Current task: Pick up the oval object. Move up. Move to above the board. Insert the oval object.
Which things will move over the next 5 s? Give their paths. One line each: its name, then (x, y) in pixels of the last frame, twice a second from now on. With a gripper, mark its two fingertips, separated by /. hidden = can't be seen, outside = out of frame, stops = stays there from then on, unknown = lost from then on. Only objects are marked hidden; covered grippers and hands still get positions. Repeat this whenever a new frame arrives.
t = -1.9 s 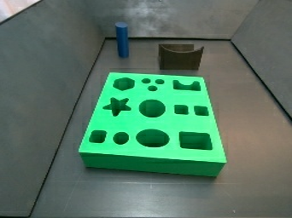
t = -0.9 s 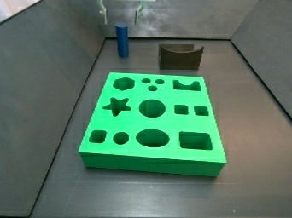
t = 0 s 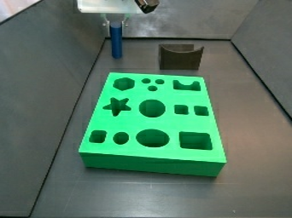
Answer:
blue oval peg: (116, 40) (115, 39) (115, 31) (114, 18) (114, 3) (113, 0) hidden hidden hidden hidden hidden
gripper: (123, 35)/(111, 35) (122, 34)/(110, 34) (122, 26)/(110, 26) (121, 12)/(109, 12) outside outside outside outside outside outside outside

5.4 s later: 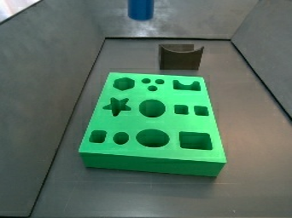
blue oval peg: (141, 4) (140, 20) (139, 36) (137, 53) (136, 66) (147, 75) (160, 84) (161, 91) (157, 96) (155, 101) (156, 103)
gripper: outside outside (160, 12)/(132, 7) (153, 45)/(131, 35) (146, 62)/(135, 48) (151, 73)/(149, 58) (165, 82)/(169, 67) (159, 89)/(166, 75) (156, 96)/(162, 81) (153, 102)/(160, 87) (154, 104)/(161, 88)

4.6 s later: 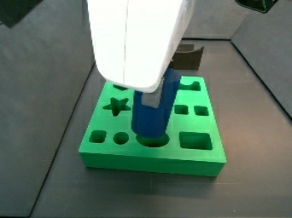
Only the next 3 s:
blue oval peg: (154, 102) (156, 103) (157, 108) (156, 115) (156, 117) (156, 119) (163, 131)
green board with shaped holes: (153, 122) (153, 122) (153, 122) (153, 122) (153, 122) (152, 123) (158, 125)
gripper: (153, 103)/(160, 88) (154, 104)/(161, 89) (156, 109)/(163, 93) (155, 117)/(161, 102) (155, 118)/(161, 102) (155, 119)/(161, 103) (161, 134)/(168, 118)

